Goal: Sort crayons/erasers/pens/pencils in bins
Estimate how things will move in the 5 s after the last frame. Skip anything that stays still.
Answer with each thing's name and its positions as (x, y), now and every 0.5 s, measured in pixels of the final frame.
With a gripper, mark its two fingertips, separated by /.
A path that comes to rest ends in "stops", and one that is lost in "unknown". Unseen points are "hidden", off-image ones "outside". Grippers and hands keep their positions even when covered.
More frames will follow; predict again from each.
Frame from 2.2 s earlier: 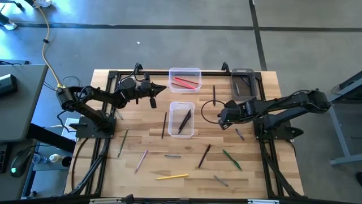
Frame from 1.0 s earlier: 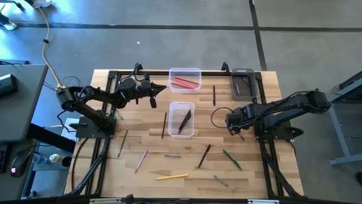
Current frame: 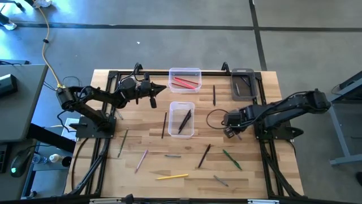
blue-gray crayon: (237, 134) (231, 111) (238, 88) (238, 89) (238, 89) (238, 90) (238, 90) hidden (245, 83) stops
robot's left gripper: (166, 87)/(166, 87) (166, 87)/(166, 87) (166, 87)/(166, 87) (166, 87)/(166, 87) (166, 87)/(166, 87) (166, 87)/(166, 87) (166, 87)/(166, 87) (167, 88)/(167, 88) (167, 95)/(167, 95) (166, 109)/(166, 109) (166, 111)/(166, 111)
robot's right gripper: (234, 131)/(235, 131) (229, 105)/(229, 105) (242, 76)/(243, 75) (240, 77)/(241, 77) (241, 79)/(241, 79) (239, 82)/(239, 82) (236, 83)/(238, 82) (230, 77)/(230, 77) (217, 94)/(217, 94) (219, 123)/(219, 123) (219, 138)/(220, 137)

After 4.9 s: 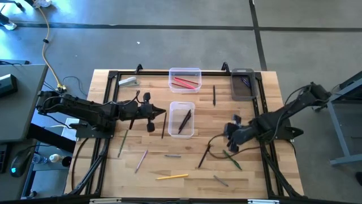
green pen: (232, 160) (232, 160) (232, 160) (232, 160) (215, 146) (193, 127) (182, 119) stops
robot's left gripper: (166, 111)/(166, 111) (166, 111)/(166, 111) (166, 111)/(166, 111) (166, 111)/(166, 111) (166, 109)/(166, 109) (162, 99)/(162, 99) (161, 99)/(161, 99) (161, 102)/(161, 102) (163, 106)/(163, 106) (163, 110)/(163, 110) (156, 122)/(156, 122)
robot's right gripper: (222, 135)/(222, 135) (210, 151)/(209, 145) (226, 161)/(229, 155) (226, 159)/(229, 156) (219, 151)/(219, 150) (190, 121)/(190, 121) (179, 114)/(179, 114) (179, 116)/(181, 115) (184, 118)/(185, 116) (196, 108)/(196, 108) (202, 104)/(202, 104)

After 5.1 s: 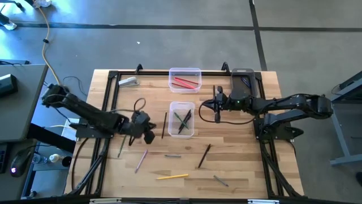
dark brown pencil: (164, 125) (164, 125) (164, 125) (163, 125) (160, 125) (157, 125) (156, 121) (157, 113) (162, 98) (164, 91) (165, 91)
robot's left gripper: (156, 125)/(156, 125) (159, 131)/(161, 134) (161, 130)/(165, 134) (161, 128)/(164, 132) (156, 130)/(158, 132) (151, 132)/(151, 132) (148, 125)/(148, 125) (152, 118)/(152, 118) (158, 113)/(158, 113) (158, 91)/(158, 91) (162, 87)/(162, 91)

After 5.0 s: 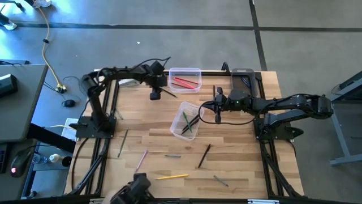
dark brown pencil: (165, 91) (164, 93) (163, 95) (162, 95) (163, 94) (168, 91) (174, 87) (180, 82) (183, 79) stops
robot's left gripper: (162, 87)/(162, 91) (159, 92)/(158, 94) (157, 96)/(157, 98) (158, 97)/(158, 98) (159, 98)/(159, 98) (168, 84)/(168, 84) (183, 77)/(183, 77) (180, 80)/(180, 80) (181, 75)/(182, 76) (179, 87)/(179, 87) (166, 113)/(166, 113)
robot's right gripper: (202, 105)/(202, 105) (202, 106)/(202, 106) (202, 106)/(202, 106) (202, 106)/(202, 106) (202, 106)/(202, 106) (202, 106)/(202, 106) (202, 106)/(202, 106) (202, 108)/(202, 108) (202, 108)/(202, 108) (203, 109)/(203, 109) (206, 115)/(206, 115)

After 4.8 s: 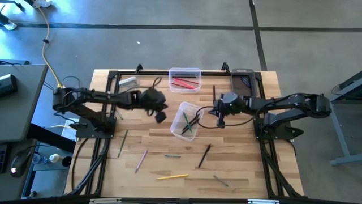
gray crayon: (119, 114) (119, 114) (119, 114) (119, 114) (119, 114) (121, 114) (124, 114) (127, 114) (131, 115) (135, 116) hidden
robot's left gripper: (168, 106)/(168, 106) (161, 114)/(161, 114) (151, 114)/(151, 114) (129, 117)/(129, 117) (121, 116)/(121, 116) (120, 116)/(120, 116) (120, 115)/(120, 115) (129, 109)/(129, 109) (134, 108)/(135, 110) (140, 114)/(142, 116) (138, 117)/(142, 121)
robot's right gripper: (208, 113)/(208, 113) (202, 112)/(202, 112) (197, 108)/(197, 108) stops

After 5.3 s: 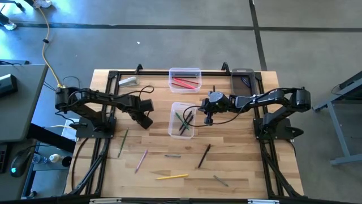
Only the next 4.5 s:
gray crayon: hidden hidden hidden (167, 106) (179, 107) (181, 107) (182, 108) (181, 108) (187, 100) (197, 88)
robot's left gripper: (139, 119)/(141, 121) (142, 120)/(142, 120) (148, 114)/(148, 114) (168, 106)/(168, 106) (180, 108)/(180, 109) (181, 110)/(181, 110) (182, 111)/(182, 111) (182, 111)/(182, 111) (179, 107)/(179, 111) (175, 104)/(175, 108)
robot's right gripper: (198, 110)/(198, 110) (198, 111)/(198, 111) (196, 112)/(196, 112) (193, 111)/(193, 111) (190, 109)/(189, 105) (187, 107)/(186, 100) (180, 107)/(180, 101) (180, 106)/(180, 104) (182, 103)/(182, 103) (216, 76)/(216, 75)

